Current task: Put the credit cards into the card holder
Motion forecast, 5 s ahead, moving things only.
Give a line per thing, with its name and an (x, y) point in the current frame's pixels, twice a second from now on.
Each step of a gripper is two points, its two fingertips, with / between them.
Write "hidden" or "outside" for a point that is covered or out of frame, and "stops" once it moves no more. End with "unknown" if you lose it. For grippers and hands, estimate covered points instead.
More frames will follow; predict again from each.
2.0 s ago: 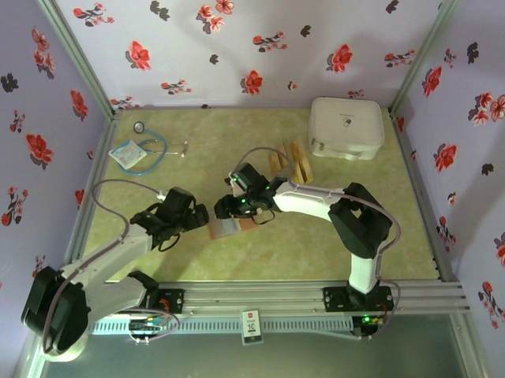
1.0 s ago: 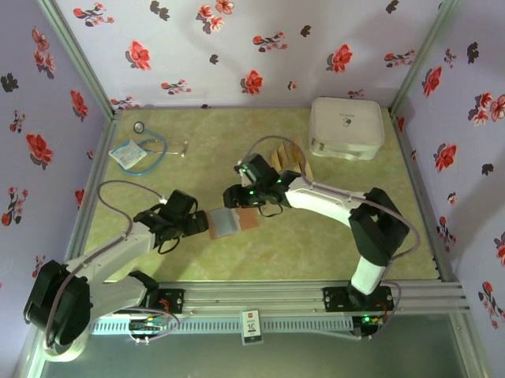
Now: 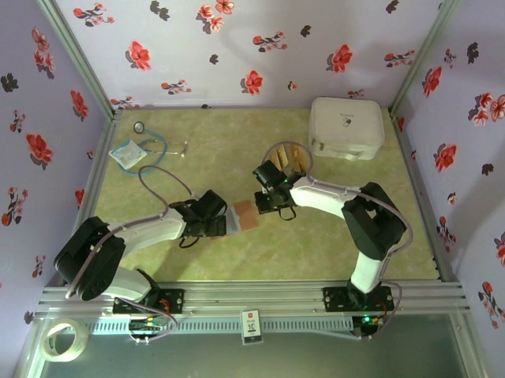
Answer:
gold credit card: (297, 174) (297, 174) (297, 174) hidden (297, 174) (297, 175) (297, 176) (297, 175) (297, 174) (297, 173) (282, 166)
robot's left gripper: (191, 227)/(219, 226) (188, 227)/(216, 225) (187, 225)/(215, 223) (184, 217)/(213, 214) (181, 216)/(209, 213) stops
robot's right gripper: (264, 205)/(266, 205) (268, 210)/(268, 210) (262, 205)/(272, 203) (269, 173)/(286, 169) (291, 163)/(303, 159) (293, 170)/(301, 168) (296, 174)/(303, 172) (297, 175)/(301, 174) (297, 173)/(298, 173) (296, 172)/(296, 172) (285, 163)/(285, 163)

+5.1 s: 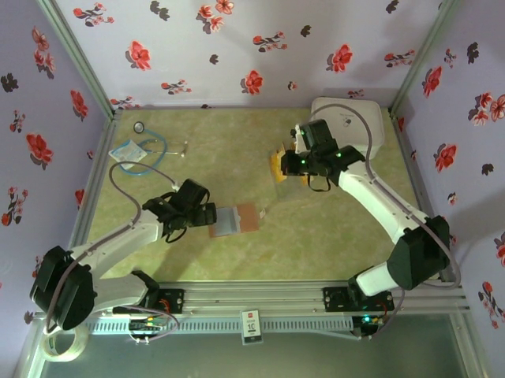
gold credit card: (280, 165) (256, 196) (248, 204) (246, 206) (244, 207) (243, 208) (243, 209) (242, 211) (239, 214) stops
robot's left gripper: (180, 216)/(209, 212) (185, 217)/(213, 215) (190, 221)/(218, 220) (190, 222)/(218, 223) stops
robot's right gripper: (283, 165)/(283, 165) (262, 195)/(262, 195) (253, 202)/(253, 202) (249, 204)/(249, 204) (249, 206)/(249, 206) (249, 207)/(249, 207) (249, 207)/(249, 207) (247, 211)/(247, 211) (244, 212)/(244, 212) stops

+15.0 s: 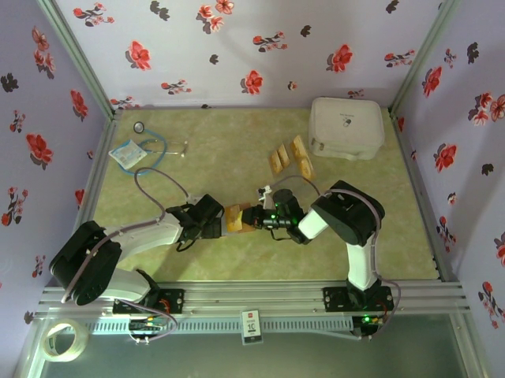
gold credit card: (234, 218) (233, 218) (232, 218) (232, 218) (232, 218) (231, 217) (231, 217) (231, 217) (230, 218) (226, 220) (222, 221)
robot's left gripper: (185, 227)/(213, 226) (185, 227)/(213, 226) (185, 227)/(213, 226) (186, 226)/(213, 225) (186, 227)/(213, 225) (184, 227)/(212, 225) (169, 224)/(197, 219) (167, 228)/(195, 224) stops
robot's right gripper: (238, 217)/(238, 217) (237, 218)/(237, 218) (232, 215)/(237, 217) (231, 214)/(237, 216) (231, 212)/(238, 214) (235, 209)/(244, 211) (244, 201)/(244, 201) (244, 213)/(244, 213) (239, 213)/(239, 213) (232, 216)/(232, 216) (224, 219)/(224, 219)

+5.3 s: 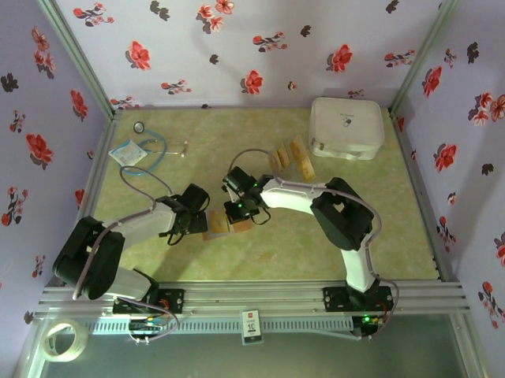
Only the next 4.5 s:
robot's left gripper: (170, 228)/(198, 224) (170, 227)/(197, 223) (174, 225)/(202, 221) (175, 225)/(202, 221) (176, 225)/(203, 221) (176, 225)/(204, 221) (176, 225)/(204, 221) (176, 225)/(204, 221) (177, 225)/(204, 221) (175, 217)/(203, 213)
robot's right gripper: (232, 218)/(232, 218) (243, 219)/(243, 219) (239, 212)/(239, 212) (237, 214)/(237, 214) (230, 215)/(230, 215) (231, 216)/(231, 216) (237, 213)/(237, 213) (230, 218)/(230, 218) (229, 219)/(229, 219) (229, 207)/(237, 206)

